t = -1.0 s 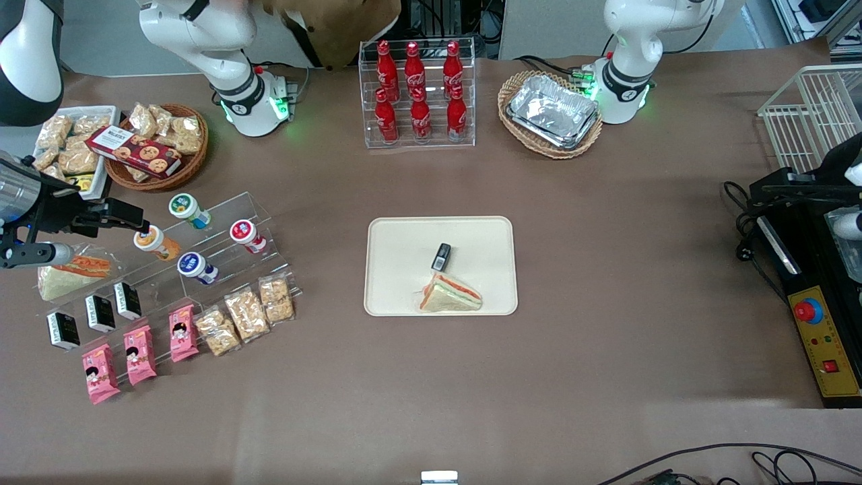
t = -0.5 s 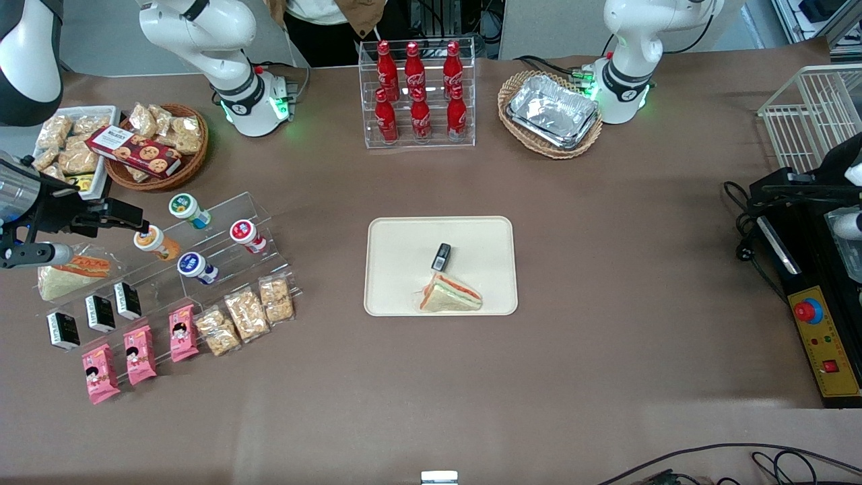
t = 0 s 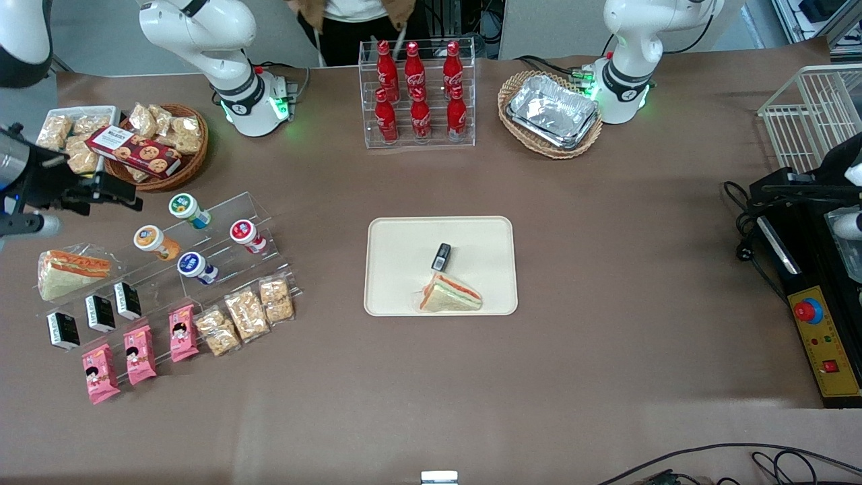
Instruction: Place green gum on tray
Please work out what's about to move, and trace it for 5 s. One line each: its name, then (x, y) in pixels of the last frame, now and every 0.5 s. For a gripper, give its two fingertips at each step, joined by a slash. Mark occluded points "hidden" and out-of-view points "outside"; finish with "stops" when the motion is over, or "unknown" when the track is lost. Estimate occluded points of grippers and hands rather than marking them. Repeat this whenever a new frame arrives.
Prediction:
green gum bottle: (189, 210) (189, 210) (189, 210) (189, 210) (189, 210) (191, 212) (186, 211) (163, 203) (141, 195) hidden hidden
robot gripper: (136, 191)/(143, 206) (157, 185)/(163, 199) (177, 178)/(184, 192) (196, 184)/(192, 200) (204, 190)/(196, 207) (204, 194)/(195, 212) (196, 194)/(187, 212) (171, 183)/(164, 201) (155, 175)/(150, 192) (258, 189)/(252, 207) (361, 203)/(355, 221)

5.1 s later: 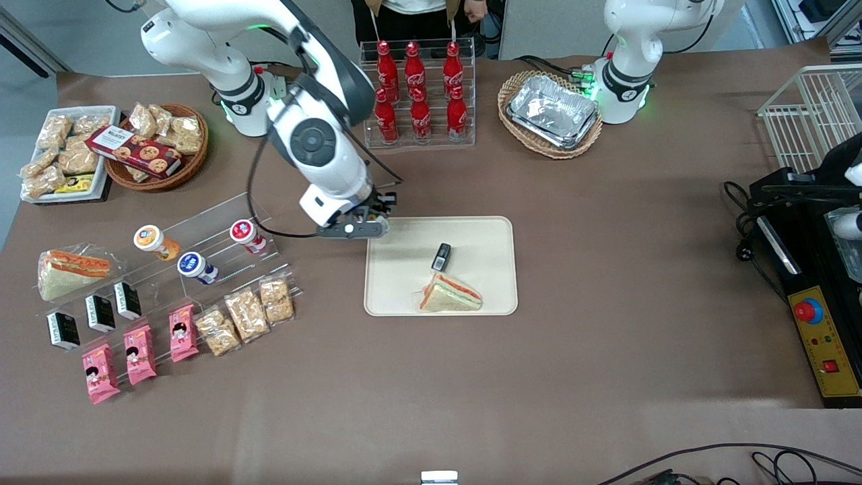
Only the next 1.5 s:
robot gripper: (392, 207)/(385, 225) (396, 215)/(387, 233) (400, 223)/(390, 242) (404, 231)/(392, 250)

